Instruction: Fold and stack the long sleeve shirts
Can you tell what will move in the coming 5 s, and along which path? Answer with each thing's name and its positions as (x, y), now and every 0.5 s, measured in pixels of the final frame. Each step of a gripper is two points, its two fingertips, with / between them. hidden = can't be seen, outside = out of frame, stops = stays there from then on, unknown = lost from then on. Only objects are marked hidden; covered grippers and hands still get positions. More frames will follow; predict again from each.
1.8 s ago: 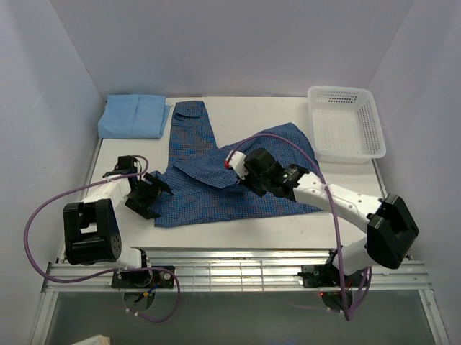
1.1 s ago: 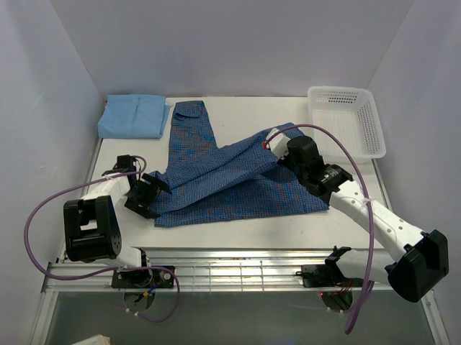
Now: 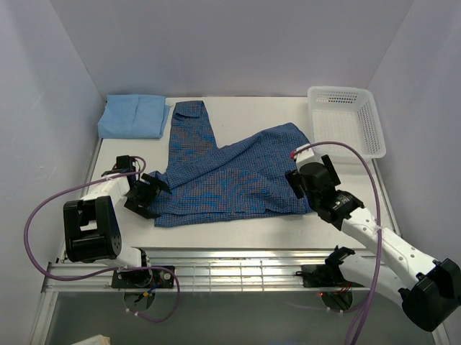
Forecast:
dark blue plaid long sleeve shirt: (236, 175) (236, 175) (236, 175) (236, 175) (236, 175) (236, 176) (237, 178) (237, 180) (235, 185) (229, 193) (229, 193)
robot's left gripper: (159, 214)/(170, 194) (159, 214)/(170, 194) (159, 214)/(171, 194) (159, 214)/(171, 194) (159, 214)/(171, 194) (160, 212)/(171, 192) (160, 194)/(172, 174) (187, 201)/(202, 185) (178, 221)/(193, 203) (171, 177)/(188, 161) (172, 128)/(188, 115)
robot's right gripper: (302, 181)/(326, 172) (299, 184)/(321, 188) (294, 195)/(311, 199) (295, 196)/(295, 196) (304, 185)/(305, 185) (297, 180)/(312, 179) (277, 184)/(298, 180) (278, 194)/(299, 191) (275, 213)/(295, 211) (276, 187)/(298, 184) (283, 170)/(306, 169)

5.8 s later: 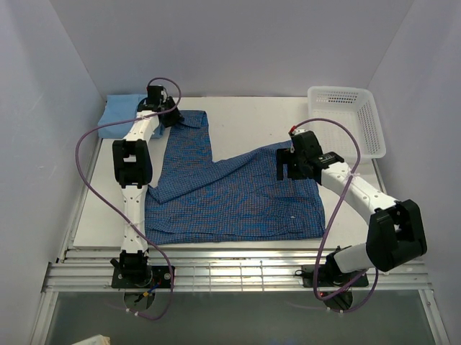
dark blue plaid long sleeve shirt: (229, 193) (229, 192) (228, 191) (230, 196) (230, 197) (230, 197) (231, 195) (229, 189) (225, 180) (226, 176) (227, 183)
robot's left gripper: (176, 123)/(184, 119) (181, 121)/(181, 121) (178, 105)/(178, 105) (183, 135)/(183, 135) (183, 141)/(183, 141) (182, 141)/(182, 141) (181, 137)/(181, 137) (175, 104)/(175, 104) (165, 64)/(165, 64) (170, 51)/(170, 51) (176, 79)/(176, 79)
robot's right gripper: (278, 175)/(300, 174) (279, 175)/(301, 173) (278, 142)/(300, 140) (273, 135)/(293, 133) (278, 140)/(297, 141) (278, 144)/(291, 144) (284, 142)/(285, 142) (286, 140)/(286, 140) (290, 136)/(290, 136) stops

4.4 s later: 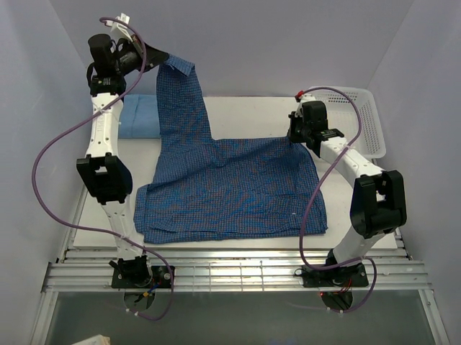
dark blue plaid long sleeve shirt: (225, 175) (227, 181) (228, 189) (230, 198) (230, 203) stops
robot's left gripper: (169, 54)/(169, 54) (175, 63)/(175, 63) (163, 113)/(163, 113) (159, 163)/(159, 163) (143, 176)/(143, 176) (147, 191)/(147, 191) (157, 196)/(157, 196) (158, 190)/(158, 190) (157, 182)/(157, 182) (177, 158)/(177, 158) (234, 165)/(234, 165)
robot's right gripper: (289, 134)/(290, 134) (289, 130)/(289, 130) (292, 149)/(293, 149) (292, 166)/(292, 166) (293, 178)/(293, 178) (293, 187)/(294, 187) (290, 199)/(307, 201) (286, 187)/(307, 188) (281, 210)/(302, 210) (281, 189)/(303, 189) (292, 175)/(315, 177)

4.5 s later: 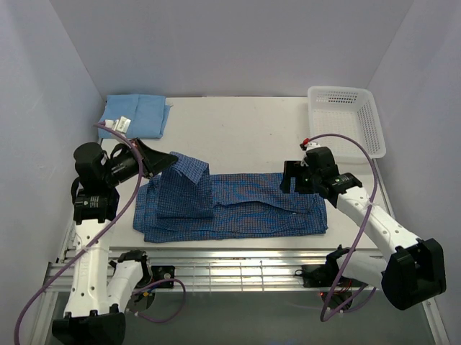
robot's left gripper: (178, 157)/(178, 157) (237, 167)/(237, 167) (266, 181)/(266, 181) (275, 183)/(275, 183) (276, 189)/(284, 188) (239, 168)/(255, 167) (175, 193)/(194, 181) (161, 202)/(175, 190) (166, 195)/(171, 191) (168, 190)/(168, 190) (163, 202)/(163, 202)
robot's right gripper: (281, 186)/(303, 186) (293, 174)/(316, 176) (304, 174)/(327, 178) (305, 176)/(328, 180) (305, 178)/(328, 182) (285, 185)/(306, 184) (266, 201)/(284, 195) (267, 203)/(285, 198) (267, 203)/(286, 198) stops

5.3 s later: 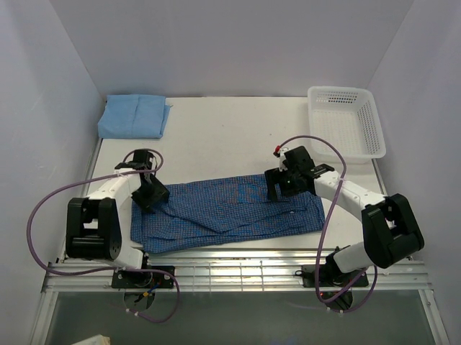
dark blue plaid long sleeve shirt: (227, 211) (236, 192) (238, 180) (225, 182) (222, 178) (220, 176) (219, 175) (219, 175) (219, 175) (219, 175) (218, 170)
robot's left gripper: (154, 212)/(166, 201) (173, 189)/(183, 179) (222, 124)/(229, 115) (232, 117)/(237, 107) (218, 111)/(224, 100) (207, 100)/(220, 87) (191, 196)/(207, 184) (182, 255)/(197, 239) (190, 256)/(199, 245) (199, 248)/(199, 248) (202, 238)/(202, 238)
robot's right gripper: (268, 197)/(287, 192) (266, 197)/(284, 192) (242, 216)/(255, 209) (221, 233)/(232, 224) (220, 225)/(233, 216) (224, 211)/(238, 200) (253, 230)/(269, 224) (256, 239)/(274, 234) (252, 237)/(269, 234) (258, 239)/(262, 239) (258, 235)/(259, 235)

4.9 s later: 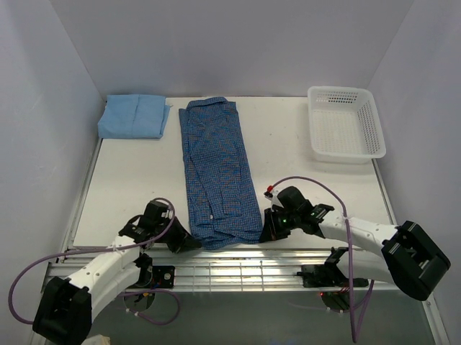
dark blue plaid long sleeve shirt: (219, 175) (217, 159) (216, 149) (215, 145) (214, 144) (214, 144) (214, 144) (214, 144) (214, 144) (220, 145) (231, 156)
robot's left gripper: (201, 245)/(201, 245) (204, 212)/(204, 212) (193, 161)/(193, 161) (193, 146)/(193, 146) (187, 148)/(187, 148) (187, 157)/(187, 157) (187, 155)/(192, 150) (184, 149)/(198, 135) (199, 183)/(212, 168) (199, 183)/(212, 168) (192, 184)/(205, 169)
robot's right gripper: (259, 240)/(260, 240) (252, 208)/(252, 208) (246, 156)/(246, 156) (244, 136)/(245, 136) (238, 134)/(238, 134) (236, 142)/(236, 142) (234, 142)/(239, 141) (233, 132)/(248, 127) (226, 175)/(237, 169) (232, 180)/(242, 174) (222, 207)/(232, 200)

